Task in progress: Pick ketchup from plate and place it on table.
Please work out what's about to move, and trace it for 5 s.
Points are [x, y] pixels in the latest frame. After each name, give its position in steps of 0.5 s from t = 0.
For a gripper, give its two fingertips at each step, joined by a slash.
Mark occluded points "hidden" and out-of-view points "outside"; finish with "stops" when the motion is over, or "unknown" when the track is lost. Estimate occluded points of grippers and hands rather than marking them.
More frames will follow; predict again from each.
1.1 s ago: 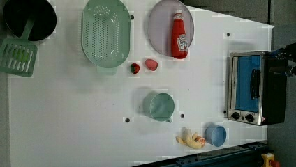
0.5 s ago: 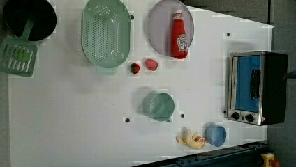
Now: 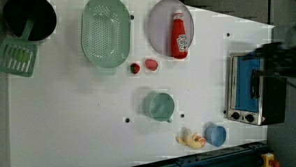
red ketchup bottle: [179, 36] [179, 36] [179, 36] [178, 35] [176, 32] [188, 32] [227, 40] [266, 48] [238, 64] [212, 77] [202, 81]
black robot gripper: [242, 59]/[257, 73] [199, 61]/[215, 69] [183, 49]/[199, 53] [173, 45]/[187, 48] [169, 44]/[181, 47] [179, 45]/[191, 47] [215, 53]/[227, 55] [252, 61]/[263, 64] [226, 75]/[239, 78] [205, 86]/[218, 90] [213, 82]/[226, 89]

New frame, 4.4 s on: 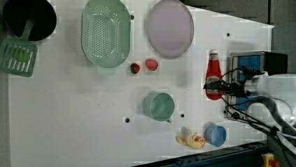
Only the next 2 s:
red ketchup bottle: [214, 77] [204, 80] [195, 83] [192, 84] [192, 84]
black robot gripper: [204, 87]/[217, 90] [211, 83]/[225, 89] [218, 78]/[232, 89] [246, 74]/[257, 89] [281, 70]/[286, 89]

